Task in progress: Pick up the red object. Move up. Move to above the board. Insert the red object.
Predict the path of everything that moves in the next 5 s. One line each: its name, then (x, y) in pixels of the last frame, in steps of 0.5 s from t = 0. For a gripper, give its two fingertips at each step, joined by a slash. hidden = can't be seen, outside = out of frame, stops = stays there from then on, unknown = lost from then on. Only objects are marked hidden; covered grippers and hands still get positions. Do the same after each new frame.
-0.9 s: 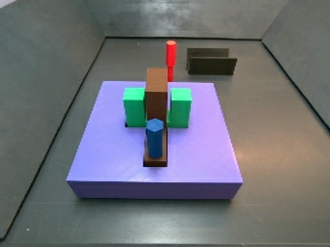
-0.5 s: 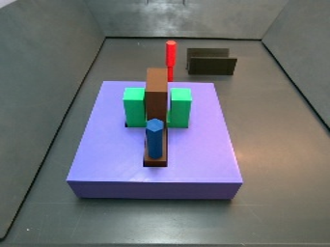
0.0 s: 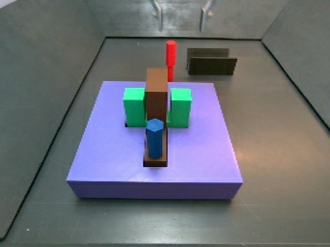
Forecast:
red peg: (171, 61) (171, 61) (171, 61) (171, 61) (171, 61) (171, 62) (172, 62) (172, 62) (172, 47) (174, 9) hidden
gripper: (200, 29)/(162, 29) (193, 41)/(157, 39) (193, 48)/(158, 47) (191, 54)/(156, 51) (188, 56)/(154, 53) (179, 55)/(164, 53) (180, 56)/(165, 55) (179, 56)/(163, 55) (181, 38)/(164, 37) outside outside

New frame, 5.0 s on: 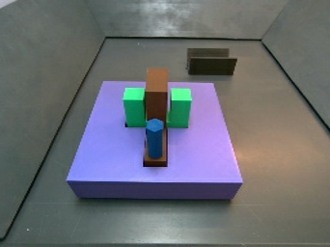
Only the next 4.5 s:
red peg: hidden hidden (159, 5) (162, 21) (164, 50) (163, 55) (162, 60) (161, 66) (161, 72) (161, 77)
gripper: outside outside outside (175, 8)/(150, 8) (175, 45)/(153, 44) (173, 52)/(152, 50) (173, 53)/(152, 51) (169, 55)/(148, 53) (168, 60)/(148, 57) (170, 72)/(151, 69)

